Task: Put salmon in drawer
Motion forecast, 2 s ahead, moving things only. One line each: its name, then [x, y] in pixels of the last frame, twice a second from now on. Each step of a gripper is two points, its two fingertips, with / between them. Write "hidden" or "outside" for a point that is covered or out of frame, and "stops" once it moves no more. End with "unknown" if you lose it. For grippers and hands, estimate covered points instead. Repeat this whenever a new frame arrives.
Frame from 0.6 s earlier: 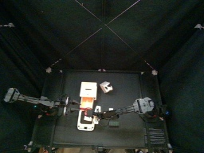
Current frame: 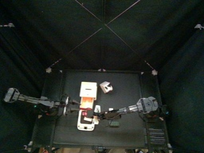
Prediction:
red salmon packet: [85, 113] [85, 109] [85, 105] stops
right gripper: [86, 116]/[87, 111] [86, 112]/[87, 107] [86, 107]/[86, 103] stops

